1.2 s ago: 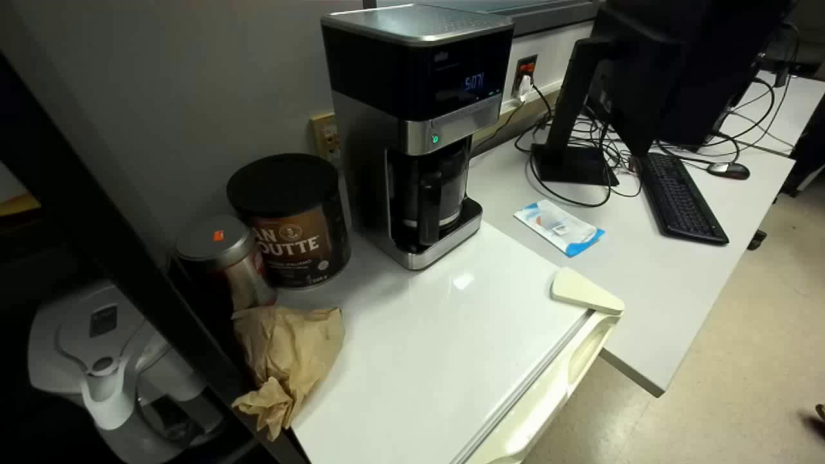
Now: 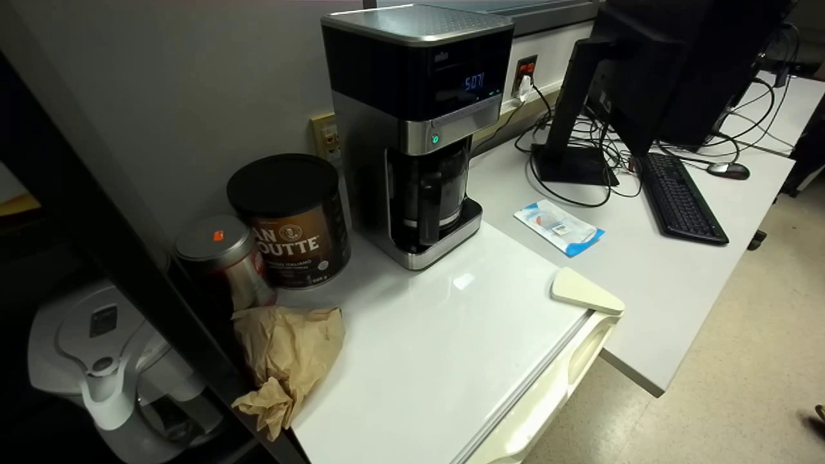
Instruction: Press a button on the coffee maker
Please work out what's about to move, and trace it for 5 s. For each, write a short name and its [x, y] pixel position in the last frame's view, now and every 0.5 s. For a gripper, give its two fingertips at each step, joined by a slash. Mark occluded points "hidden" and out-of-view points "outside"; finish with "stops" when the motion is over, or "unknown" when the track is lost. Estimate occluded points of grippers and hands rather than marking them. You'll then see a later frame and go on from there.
gripper: outside [709, 107]/[709, 122] [635, 31]/[635, 31] [591, 66]/[591, 66] [574, 112]/[574, 111] [559, 107]/[559, 106] [541, 110]/[541, 109] [520, 105]/[520, 104] [507, 106]/[507, 106] [502, 110]/[502, 110] [500, 116]/[500, 116]

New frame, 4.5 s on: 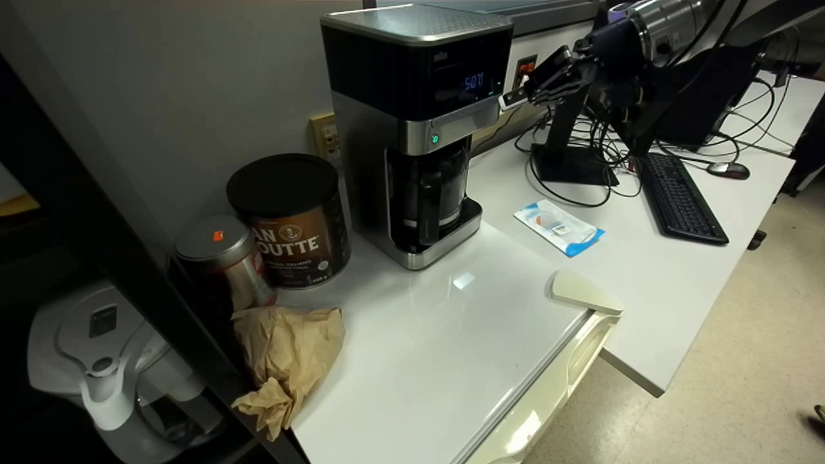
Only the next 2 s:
gripper: [502, 110]/[502, 110] [500, 116]/[500, 116] [499, 122]/[499, 122] [514, 154]/[514, 154] [543, 195]/[543, 195]

